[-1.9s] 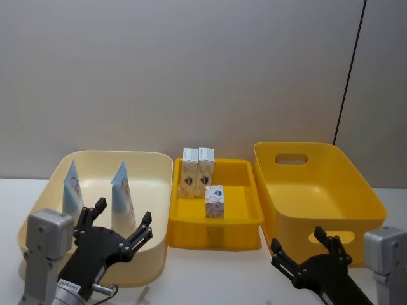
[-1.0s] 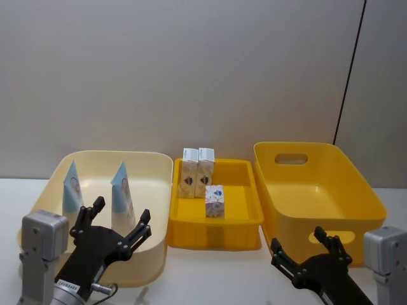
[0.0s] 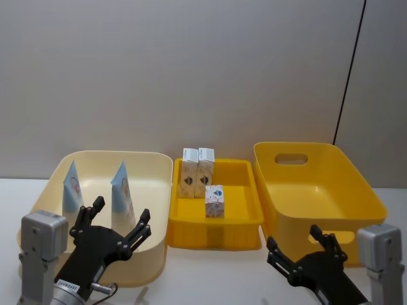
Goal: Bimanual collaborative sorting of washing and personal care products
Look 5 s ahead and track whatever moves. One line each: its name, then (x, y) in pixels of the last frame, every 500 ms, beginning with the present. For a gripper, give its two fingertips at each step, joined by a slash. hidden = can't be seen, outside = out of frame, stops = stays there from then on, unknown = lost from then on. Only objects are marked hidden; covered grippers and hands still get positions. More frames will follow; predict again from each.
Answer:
white and orange patterned carton: (215, 211) (215, 211) (215, 211) (215, 211) (215, 211) (215, 211) (216, 211) (216, 210) (215, 210) (215, 206) (218, 176)
robot's right gripper: (270, 239)/(312, 226) (246, 233)/(288, 218) (236, 222)/(277, 208) (217, 211)/(255, 199) (201, 205)/(239, 194) (194, 203)/(230, 193) (195, 203)/(231, 194) (200, 202)/(225, 196) (204, 201)/(221, 197) (205, 197)/(221, 194) (206, 169)/(223, 165)

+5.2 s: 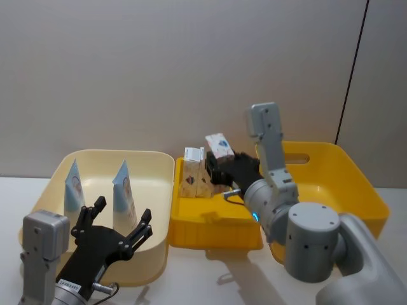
white and orange patterned carton: (219, 164) (253, 114) (297, 107) (308, 133) (310, 170) (317, 208) (326, 215) stops
robot's left gripper: (101, 197)/(145, 210) (101, 197)/(145, 210) (101, 197)/(145, 210) (101, 197)/(145, 210) (101, 197)/(145, 210) (101, 197)/(145, 210) (101, 197)/(145, 210) (101, 197)/(145, 210) (101, 197)/(145, 210) (101, 196)/(145, 209) (94, 192)/(135, 203)
robot's right gripper: (209, 154)/(226, 151) (242, 105)/(261, 102) (288, 94)/(308, 92) (298, 120)/(317, 119) (303, 152)/(321, 151) (314, 159)/(340, 158) (313, 160)/(353, 160) (314, 149)/(355, 149) (317, 128)/(360, 124) (322, 111)/(367, 103) (323, 106)/(369, 96)

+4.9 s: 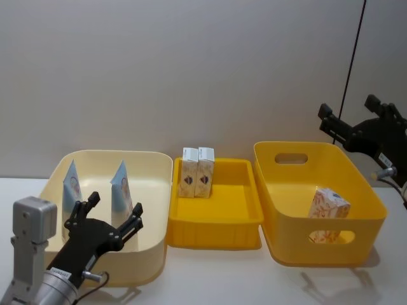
blue and white cleanser tube: (123, 208) (123, 208) (123, 208) (124, 208) (125, 209) (128, 209) (132, 211) (132, 211) (132, 211) (132, 211) (132, 190)
robot's left gripper: (97, 193)/(138, 204) (87, 192)/(126, 201) (99, 186)/(137, 198) (115, 183)/(152, 198) (117, 178)/(154, 194) (125, 180)/(146, 189) (131, 184)/(138, 187) (131, 184)/(137, 187) stops

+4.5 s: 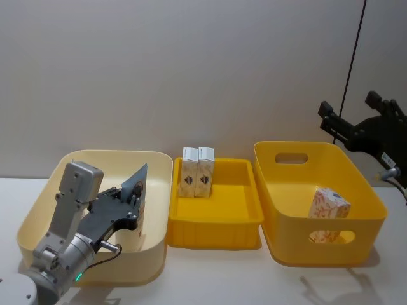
blue and white cleanser tube: (132, 211) (132, 190) (132, 169) (135, 148) (139, 126) (142, 121) (146, 127) (150, 138) (151, 143) (163, 139) (176, 135)
robot's left gripper: (131, 184)/(137, 187) (131, 181)/(137, 184) (130, 147)/(136, 150) (134, 108)/(141, 111) (137, 89)/(144, 92) (135, 89)/(142, 93) (139, 97)/(146, 100) (144, 109)/(151, 112) (143, 114)/(151, 118) (158, 109)/(165, 113) (173, 105)/(180, 109)
robot's right gripper: (323, 104)/(370, 93) (323, 104)/(370, 93) (323, 104)/(370, 93) (320, 104)/(366, 91) (290, 113)/(331, 91) (247, 141)/(280, 108) (203, 190)/(223, 146) (199, 203)/(217, 157) (216, 178)/(242, 139) (220, 167)/(251, 135) (214, 172)/(245, 142)

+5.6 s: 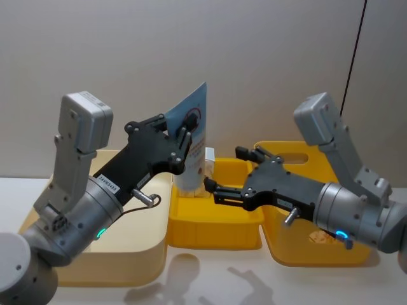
blue and white cleanser tube: (187, 140) (191, 143) (195, 146) (196, 148) (196, 150) stops
robot's left gripper: (184, 110)/(192, 114) (190, 113)/(197, 118) (192, 115)/(199, 120) (193, 118)/(200, 123) stops
robot's right gripper: (206, 181)/(236, 150) (196, 189)/(225, 156) (188, 190)/(217, 157) (182, 189)/(212, 157) (180, 186)/(210, 154) (173, 185)/(203, 153) (172, 182)/(202, 152) (176, 176)/(196, 156) stops

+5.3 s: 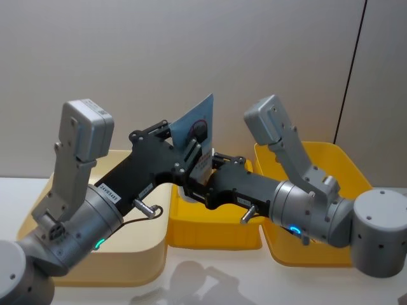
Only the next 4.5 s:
blue and white cleanser tube: (193, 151) (195, 149) (236, 138) (284, 121) (336, 100) (315, 102) (311, 104) (323, 121) (280, 201) (279, 203)
robot's left gripper: (189, 117)/(202, 126) (180, 109)/(213, 132) (174, 107)/(218, 136) stops
robot's right gripper: (178, 174)/(195, 157) (180, 173)/(196, 157) (217, 161)/(234, 146) (272, 141)/(291, 129) (319, 119)/(339, 111) (300, 122)/(317, 116) (297, 125)/(314, 118) (304, 125)/(331, 113) (305, 125)/(339, 111) (306, 125)/(340, 110)

